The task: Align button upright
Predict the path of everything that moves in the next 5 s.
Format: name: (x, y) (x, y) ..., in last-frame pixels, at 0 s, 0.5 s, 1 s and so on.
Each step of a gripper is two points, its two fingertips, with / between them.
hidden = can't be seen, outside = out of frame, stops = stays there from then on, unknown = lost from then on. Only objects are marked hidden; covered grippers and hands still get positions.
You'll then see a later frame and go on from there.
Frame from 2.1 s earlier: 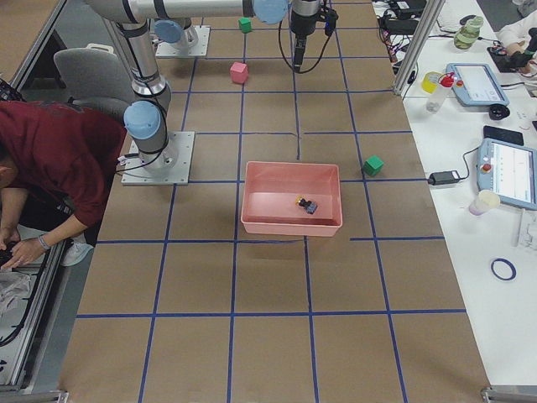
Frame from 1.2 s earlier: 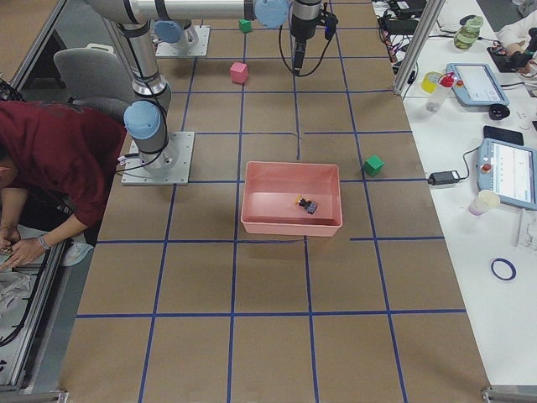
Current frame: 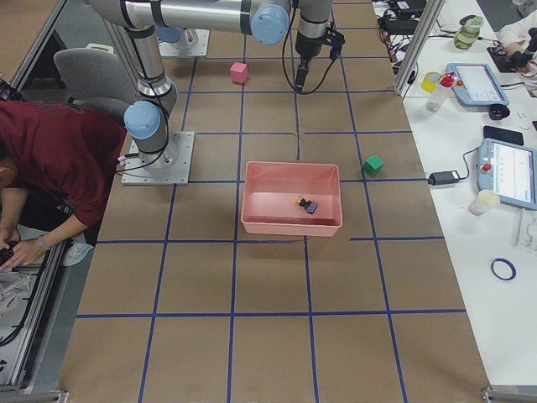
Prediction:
yellow-capped black push button: (306, 204) (306, 204) (306, 204) (306, 204) (306, 204) (307, 203) (311, 198) (314, 194) (320, 170) (327, 136) (330, 110)
robot's right gripper: (304, 73)/(299, 91) (313, 114)/(306, 134) (317, 158)/(313, 178) (317, 179)/(314, 200) (311, 189)/(307, 209) (307, 195)/(303, 215) (303, 204)/(301, 213) (307, 195)/(305, 202) (314, 175)/(312, 182) (320, 135)/(320, 142) (325, 103)/(326, 108)

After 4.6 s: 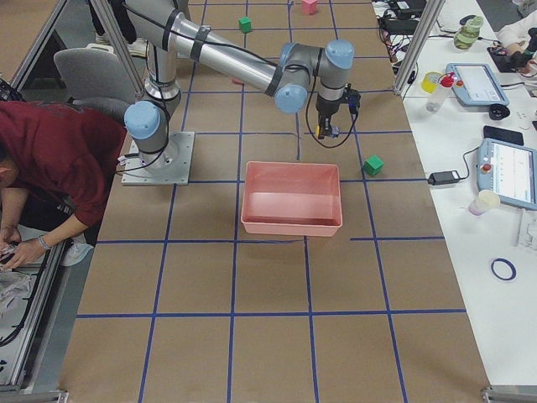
yellow-capped black push button: (328, 132) (331, 107) (331, 89) (329, 84) (326, 82) (323, 84) (319, 87) stops
robot's right gripper: (320, 130)/(321, 137) (325, 100)/(327, 106) (325, 90)/(327, 95) (325, 84)/(326, 90) (318, 81)/(319, 86) (315, 84)/(316, 89) (314, 77)/(316, 89) (313, 68)/(315, 82) (308, 71)/(309, 86) (297, 67)/(299, 82) (291, 63)/(294, 79)

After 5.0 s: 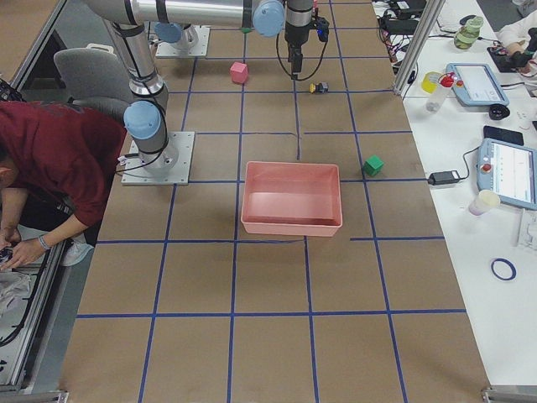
robot's left gripper: outside outside outside outside outside outside/(289, 2) (297, 17)/(300, 28) (302, 43)/(305, 52) (310, 59)/(312, 68) (312, 74)/(313, 84) (315, 82)/(316, 92)

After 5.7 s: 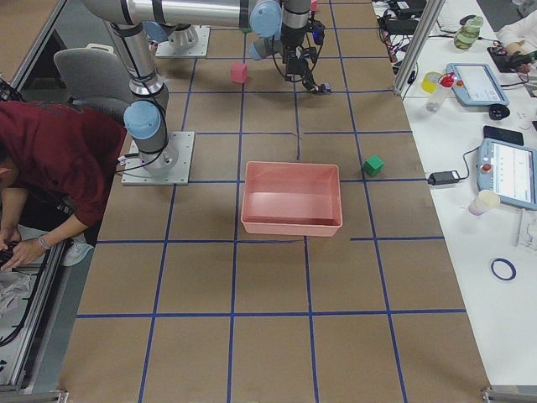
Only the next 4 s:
yellow-capped black push button: (321, 88) (314, 85) (306, 82) (300, 80) (297, 81) stops
robot's left gripper: (314, 87)/(314, 93) (315, 82)/(316, 87) (308, 74)/(309, 79) (293, 76)/(295, 80) (290, 75)/(294, 79) (292, 78)/(296, 82) (293, 71)/(302, 79) (298, 30)/(306, 38) outside/(283, 8)

